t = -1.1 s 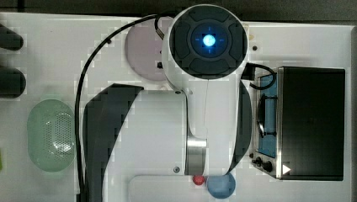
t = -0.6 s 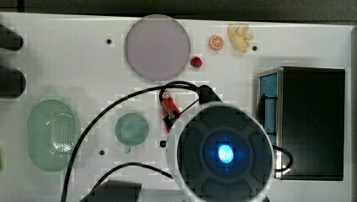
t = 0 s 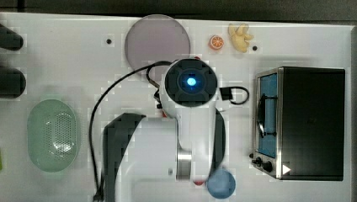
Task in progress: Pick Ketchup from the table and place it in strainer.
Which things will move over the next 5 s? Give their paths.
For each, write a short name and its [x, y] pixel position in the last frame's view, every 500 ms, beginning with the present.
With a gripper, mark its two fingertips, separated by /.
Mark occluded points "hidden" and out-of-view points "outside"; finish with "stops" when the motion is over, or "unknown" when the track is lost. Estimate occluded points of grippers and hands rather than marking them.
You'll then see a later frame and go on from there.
red ketchup bottle: [172, 117] hidden hidden hidden hidden hidden [155, 97] [93, 109] [62, 120] [64, 129] [61, 134]
gripper: [195, 121]/[168, 103] [187, 124]/[162, 119] [186, 110]/[162, 111] [185, 117]/[163, 121] [181, 122]/[164, 124] [183, 122]/[166, 125] [171, 103]/[147, 107] [92, 114]/[68, 117] [61, 140]/[39, 142] [61, 140]/[40, 141] [67, 137]/[40, 137]

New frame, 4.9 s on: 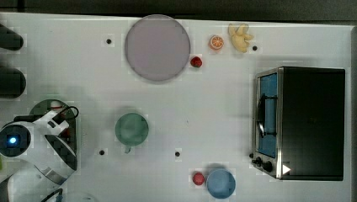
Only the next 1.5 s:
gripper: [67, 139]/[39, 140] [72, 130]/[43, 128] [105, 116]/[73, 101] [189, 108]/[164, 79]

